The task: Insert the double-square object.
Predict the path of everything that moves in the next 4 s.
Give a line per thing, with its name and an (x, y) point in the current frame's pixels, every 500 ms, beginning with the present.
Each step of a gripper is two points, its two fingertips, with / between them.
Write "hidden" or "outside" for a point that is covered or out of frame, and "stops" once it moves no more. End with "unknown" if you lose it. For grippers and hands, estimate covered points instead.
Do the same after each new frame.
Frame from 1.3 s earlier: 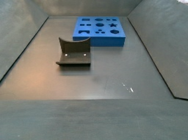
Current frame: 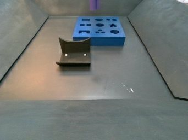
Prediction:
purple double-square peg: (95, 3) (90, 4) (84, 4) (80, 5) (81, 11) (84, 13) (87, 13) (86, 18) (85, 22)
robot gripper: outside outside outside (82, 3)/(83, 1) (84, 10)/(84, 8) (87, 13)/(88, 11) (91, 13)/(91, 11) (90, 17)/(90, 15) (88, 22)/(88, 20)

